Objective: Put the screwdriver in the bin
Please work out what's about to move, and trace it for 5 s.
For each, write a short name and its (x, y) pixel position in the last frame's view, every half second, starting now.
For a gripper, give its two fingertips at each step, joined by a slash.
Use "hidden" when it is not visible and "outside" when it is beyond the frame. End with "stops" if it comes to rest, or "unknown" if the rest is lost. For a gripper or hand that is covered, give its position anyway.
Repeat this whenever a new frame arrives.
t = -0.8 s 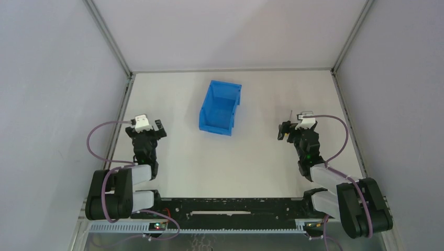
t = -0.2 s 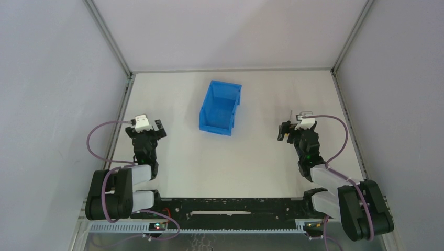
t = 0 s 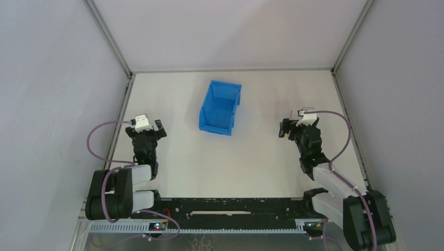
black and yellow screwdriver: (288, 124) (288, 124) (288, 124) (288, 124) (288, 124) (288, 124) (288, 124) (288, 124) (289, 117) (293, 98) (286, 85)
right gripper: (281, 137)/(291, 139) (293, 116)/(306, 120) (298, 112)/(313, 116) (292, 109)/(305, 112) (283, 110)/(294, 112) (279, 118)/(290, 120) (281, 123)/(289, 126) (283, 125)/(289, 127) (286, 120)/(291, 121) (289, 104)/(295, 106) (283, 93)/(289, 95)

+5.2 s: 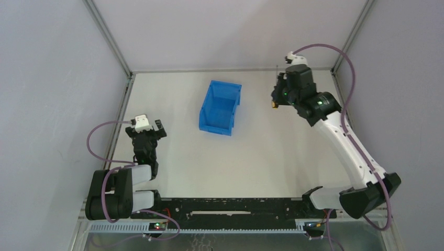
black and yellow screwdriver: (275, 88) (227, 81) (220, 87) (218, 103) (219, 112) stops
right gripper: (273, 96)/(279, 97) (225, 89)/(231, 89) (217, 95)/(223, 95) (215, 108)/(221, 108) (215, 116)/(222, 116) (214, 117)/(223, 117) (211, 113)/(226, 114) (207, 100)/(229, 101) (230, 94)/(252, 95) (260, 91)/(276, 92) (291, 89)/(305, 91)

